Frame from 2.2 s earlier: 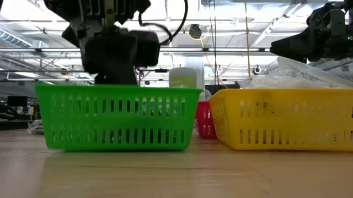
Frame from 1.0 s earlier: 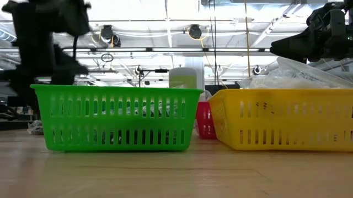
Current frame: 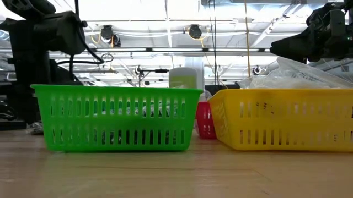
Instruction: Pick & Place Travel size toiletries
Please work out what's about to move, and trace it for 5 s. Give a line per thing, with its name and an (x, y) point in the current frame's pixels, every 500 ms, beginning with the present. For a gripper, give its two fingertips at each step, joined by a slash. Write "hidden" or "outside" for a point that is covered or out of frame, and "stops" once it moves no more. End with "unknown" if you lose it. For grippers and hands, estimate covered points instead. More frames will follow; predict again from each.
clear plastic packet with dark item: (53, 128) (53, 128) hidden hidden (138, 66) (143, 98) (141, 96) (138, 97) (134, 106) stops
robot's left gripper: (35, 128)/(50, 129) (45, 127)/(45, 127) (69, 105)/(69, 105) (109, 62)/(109, 62) (136, 56)/(136, 56) (124, 94)/(124, 94) (125, 91)/(124, 89) (131, 76)/(128, 67) (131, 55)/(129, 47) outside outside

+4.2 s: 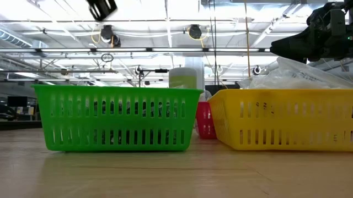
robot's left gripper: outside outside outside (91, 26)/(88, 21) (88, 35)/(86, 32) (86, 28)/(82, 23) (77, 15)/(71, 9) (86, 42)/(82, 37) (85, 50)/(82, 47) stops

